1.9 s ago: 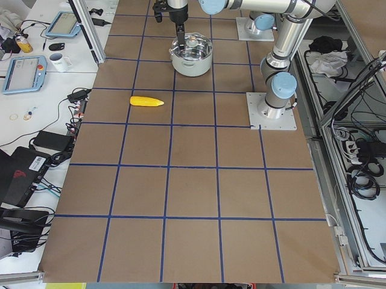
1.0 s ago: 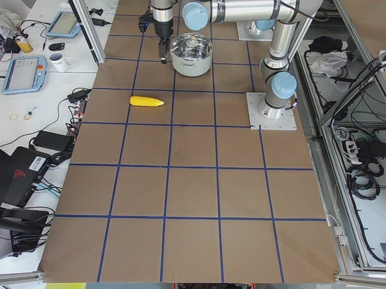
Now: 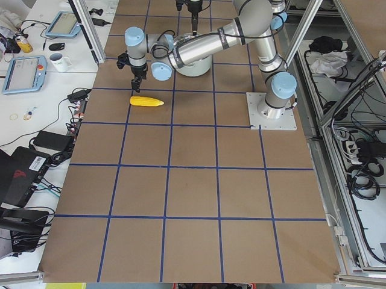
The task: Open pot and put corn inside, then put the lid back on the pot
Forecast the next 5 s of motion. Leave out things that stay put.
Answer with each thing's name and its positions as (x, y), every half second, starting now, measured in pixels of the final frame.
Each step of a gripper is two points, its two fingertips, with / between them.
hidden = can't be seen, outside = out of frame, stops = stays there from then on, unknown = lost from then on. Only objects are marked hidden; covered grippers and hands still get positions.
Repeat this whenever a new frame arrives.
yellow corn cob: (147, 102) (147, 102) (147, 102) (147, 102) (148, 94) (151, 82) (153, 70) (161, 52) (173, 46) (186, 44) (191, 47)
glass pot lid: (192, 46) (192, 46) (192, 46) (192, 46) (192, 38) (191, 24) (191, 11) hidden hidden hidden hidden
left gripper: (136, 93)/(139, 85) (136, 97)/(139, 89) (137, 102)/(140, 94) (138, 108)/(141, 99) (141, 101)/(143, 94) (145, 88)/(147, 81) (150, 75)/(150, 69) (158, 57)/(158, 51) (170, 50)/(170, 45) (182, 49)/(182, 43) (188, 48)/(187, 43)
right gripper: (195, 36)/(195, 31) (194, 39)/(194, 34) (193, 41)/(193, 36) (191, 44)/(191, 38) (190, 36)/(190, 31) (190, 22)/(190, 18) (189, 8)/(189, 4) outside outside outside outside

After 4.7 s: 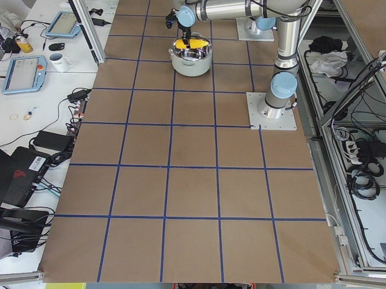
yellow corn cob: (191, 44) (191, 49) (191, 54) stops
glass pot lid: hidden hidden hidden hidden (192, 2) (192, 18) (191, 36) (191, 42) stops
left gripper: (188, 48)/(187, 43) (188, 49)/(188, 42) (188, 49)/(188, 42) (181, 48)/(181, 41) (172, 45)/(172, 39) (172, 47)/(172, 41) stops

